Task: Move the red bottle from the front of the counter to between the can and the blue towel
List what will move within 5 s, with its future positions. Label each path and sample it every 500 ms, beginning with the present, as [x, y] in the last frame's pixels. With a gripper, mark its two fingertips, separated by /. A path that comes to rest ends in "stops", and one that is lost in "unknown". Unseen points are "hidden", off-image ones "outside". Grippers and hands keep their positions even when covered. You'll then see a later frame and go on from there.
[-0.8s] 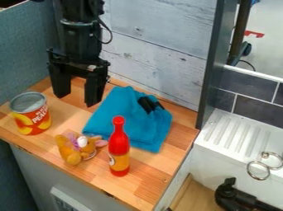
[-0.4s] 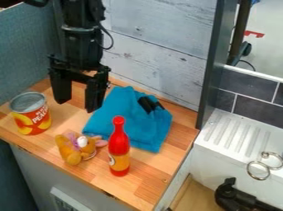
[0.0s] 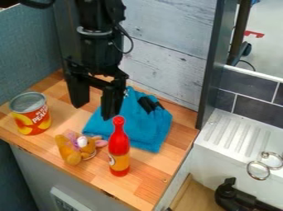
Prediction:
red bottle with orange label: [119, 150] [119, 150] [119, 150] [116, 144] [99, 115] [79, 85] [74, 84] [73, 95] [72, 104] [71, 105] [69, 105]
black robot gripper: [81, 106]/[109, 118] [102, 123]/[129, 139] [104, 131]/[132, 149] [100, 129]/[119, 139] [83, 102]/[99, 108] [63, 74]/[76, 76] [60, 73]/[74, 74] [62, 83]/[75, 84] [61, 91]/[75, 92] [56, 91]/[74, 92] [49, 91]/[72, 92]

